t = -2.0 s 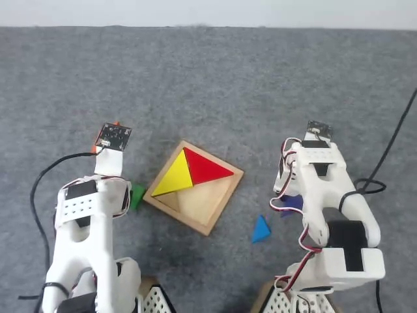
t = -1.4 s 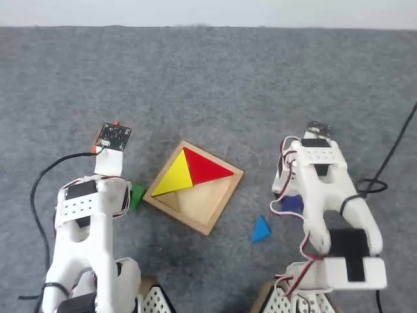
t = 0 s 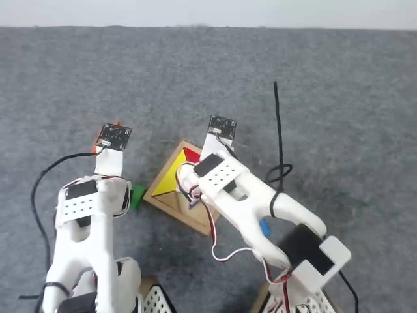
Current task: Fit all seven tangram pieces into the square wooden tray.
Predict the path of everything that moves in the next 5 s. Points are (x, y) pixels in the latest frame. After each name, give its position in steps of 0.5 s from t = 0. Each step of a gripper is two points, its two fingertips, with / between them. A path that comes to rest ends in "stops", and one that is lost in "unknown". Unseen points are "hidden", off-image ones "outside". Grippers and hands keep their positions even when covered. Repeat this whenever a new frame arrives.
purple triangle: (203, 196) (204, 199) (205, 201) (207, 203) (204, 207) (202, 212) (201, 216) (201, 219) (201, 223) stops
square wooden tray: (194, 186) (195, 187) (196, 187) (196, 187) (196, 188) (195, 189) (195, 190) (195, 192) stops
large red triangle: (205, 168) (205, 169) (206, 169) (206, 170) (206, 171) (206, 172) (206, 173) (206, 175) (207, 179) stops
left gripper: (107, 200)/(115, 201) (107, 200)/(115, 201) (107, 200)/(115, 201) (107, 200)/(115, 201) (107, 200)/(115, 201) (107, 200)/(115, 201) (107, 200)/(115, 201) (107, 200)/(115, 201) (107, 200)/(115, 201) (102, 202)/(128, 201) (104, 199)/(139, 200)
right gripper: (212, 198)/(195, 190) (214, 191)/(197, 188) (216, 185)/(200, 186) (218, 181)/(203, 185) (217, 189)/(205, 194) (215, 195)/(206, 200) (210, 197)/(202, 203) (215, 190)/(207, 195) (226, 175)/(218, 179) (234, 186)/(225, 189) (239, 192)/(230, 194)

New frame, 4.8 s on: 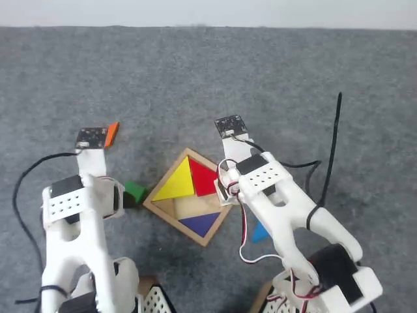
left gripper: (100, 203)/(136, 202) (109, 194)/(143, 198) (112, 183)/(141, 195) (114, 185)/(136, 206) (117, 185)/(136, 207) (114, 183)/(127, 199) (116, 184)/(135, 205) (119, 184)/(139, 208) (119, 183)/(137, 205) (120, 183)/(135, 204) (119, 181)/(130, 197)

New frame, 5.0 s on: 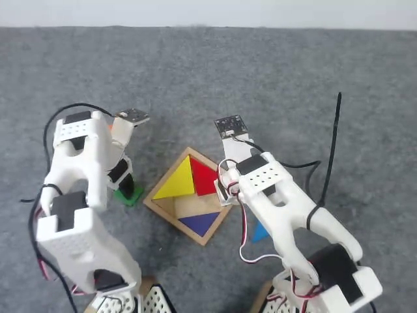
purple triangle: (200, 222) (200, 222) (204, 222) (206, 222) (206, 222) (206, 222) (207, 222) (207, 222) (210, 223) stops
green square: (129, 193) (131, 193) (135, 195) (137, 196) (138, 197) (139, 197) (140, 197) (141, 197) (138, 195) hidden hidden
left gripper: (119, 181)/(130, 197) (123, 183)/(134, 199) (127, 184)/(139, 205) (129, 185)/(141, 206) (128, 184)/(138, 202) (129, 185)/(139, 201) (130, 186)/(144, 204) (132, 187)/(149, 206) (130, 185)/(146, 204) (147, 183)/(167, 194) (168, 191)/(189, 201)
right gripper: (239, 192)/(230, 194) (239, 192)/(230, 194) (239, 192)/(230, 194) (239, 192)/(230, 194) (239, 192)/(230, 194) (245, 189)/(236, 191) (254, 185)/(245, 186) (263, 180)/(254, 181) (267, 179)/(258, 179) (278, 176)/(269, 176) (283, 175)/(274, 175)

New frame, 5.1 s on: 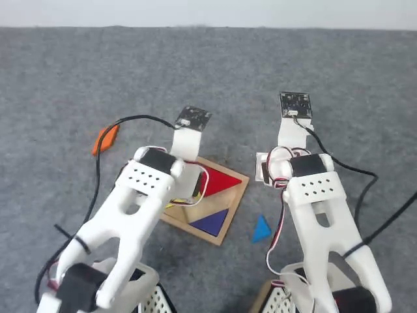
left gripper: (172, 192)/(194, 203) (180, 197)/(201, 208) (188, 202)/(208, 213) (190, 203)/(210, 216) (159, 186)/(191, 191) (126, 172)/(161, 170) (103, 169)/(125, 165) (79, 166)/(88, 160) stops
right gripper: (283, 175)/(274, 175) (283, 175)/(274, 175) (283, 175)/(274, 175) (283, 175)/(274, 175) (274, 179)/(265, 180) (257, 188)/(249, 190) (235, 201)/(227, 205) (212, 215)/(205, 220) (212, 216)/(205, 222) (217, 220)/(212, 227) (227, 200)/(220, 205)

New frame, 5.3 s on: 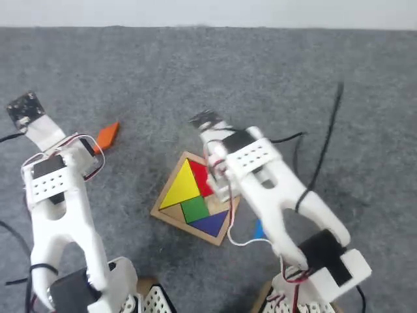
small blue triangle: (261, 230) (261, 230) (261, 230) (261, 231) (262, 233) (265, 234) (267, 234) (269, 233) (266, 238) (266, 240) (264, 241)
left gripper: (79, 166)/(88, 160) (87, 165)/(107, 162) (94, 163)/(126, 165) (98, 166)/(132, 172) stops
right gripper: (233, 188)/(225, 192) (251, 196)/(243, 199) (269, 203)/(260, 206) (268, 221)/(255, 224) (269, 226)/(253, 229) (270, 225)/(258, 237) (271, 225)/(259, 234) (273, 224)/(259, 230) (272, 226)/(259, 235) (270, 229)/(259, 240) (267, 233)/(256, 247)

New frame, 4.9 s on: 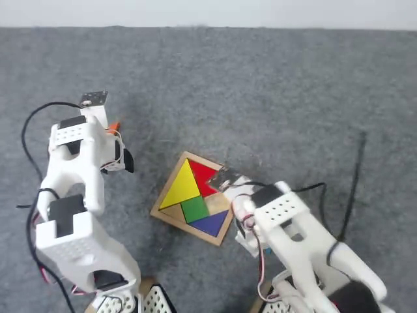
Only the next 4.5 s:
small blue triangle: (265, 243) (259, 236) (250, 225) (247, 217) (247, 217) hidden hidden (259, 224) stops
right gripper: (267, 235)/(256, 248) (265, 227)/(254, 242) (267, 210)/(259, 226) (275, 196)/(265, 209) (269, 205)/(254, 215) (255, 213)/(240, 227) (262, 217)/(249, 233) (270, 212)/(252, 223) (271, 212)/(250, 216) (269, 218)/(247, 217)

